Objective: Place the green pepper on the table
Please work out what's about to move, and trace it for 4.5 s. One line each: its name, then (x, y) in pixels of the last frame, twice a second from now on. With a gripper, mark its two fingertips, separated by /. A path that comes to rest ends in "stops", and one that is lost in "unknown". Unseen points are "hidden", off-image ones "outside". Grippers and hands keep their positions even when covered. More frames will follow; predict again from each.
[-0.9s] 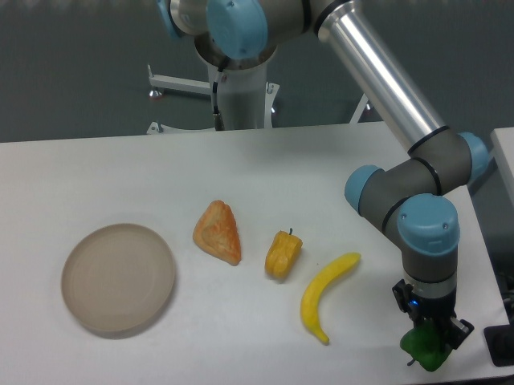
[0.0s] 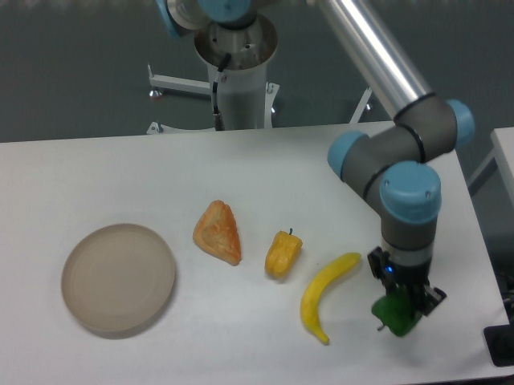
green bell pepper: (396, 314) (381, 241) (362, 199) (342, 188) (339, 188) stops
gripper: (412, 312)/(394, 298) (396, 242)/(380, 228) (374, 200)/(361, 186) (355, 191)/(342, 177) (348, 191)/(337, 177) (348, 193)/(337, 179) (355, 199)/(336, 175) (372, 203)/(347, 172) (386, 216)/(351, 187) (368, 237)/(329, 211)

